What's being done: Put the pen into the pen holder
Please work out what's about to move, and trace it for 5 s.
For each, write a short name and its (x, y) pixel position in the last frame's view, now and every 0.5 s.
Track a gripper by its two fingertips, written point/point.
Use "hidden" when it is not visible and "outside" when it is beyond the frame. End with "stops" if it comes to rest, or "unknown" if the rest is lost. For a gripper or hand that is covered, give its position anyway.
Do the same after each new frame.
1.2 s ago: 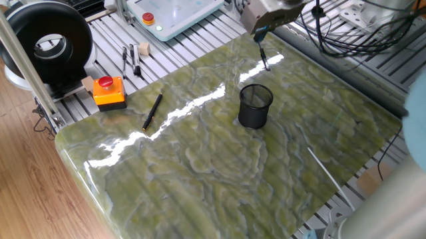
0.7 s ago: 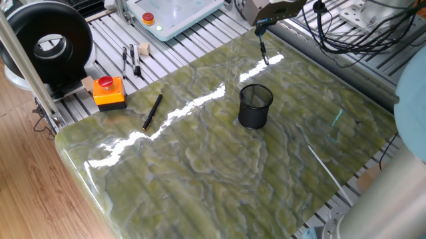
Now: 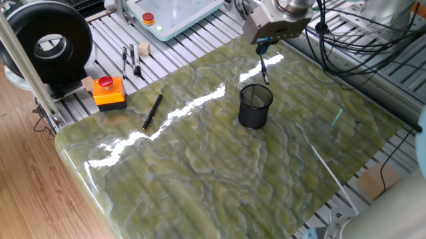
black and clear pen: (264, 69) (268, 67) (272, 64) (271, 64) (264, 65) (254, 65) (247, 66) (248, 76) (249, 85) (249, 89) (248, 94)
gripper: (258, 52)/(261, 51) (261, 53)/(263, 53) (264, 48)/(266, 48) (265, 51)/(267, 50) (246, 51)/(248, 50) (237, 48)/(239, 47) (237, 52)/(239, 51) (238, 63)/(240, 62) (240, 69)/(242, 68) (241, 74)/(243, 73) (240, 79)/(242, 78)

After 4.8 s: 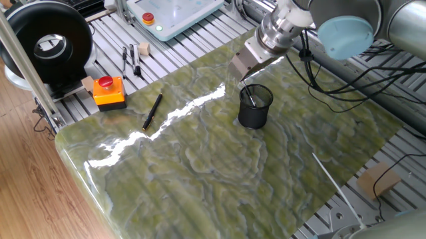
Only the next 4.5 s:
black and clear pen: (248, 92) (248, 96) (250, 96) (252, 95) (254, 94) (253, 96) (253, 98) stops
gripper: (240, 77)/(242, 76) (239, 82)/(241, 81) (241, 83)/(242, 82) (242, 83)/(244, 82) (247, 82)/(248, 81) (248, 83)/(249, 82) (245, 83)/(250, 80) (241, 85)/(251, 78) (242, 81)/(257, 69) (226, 59)/(231, 55)

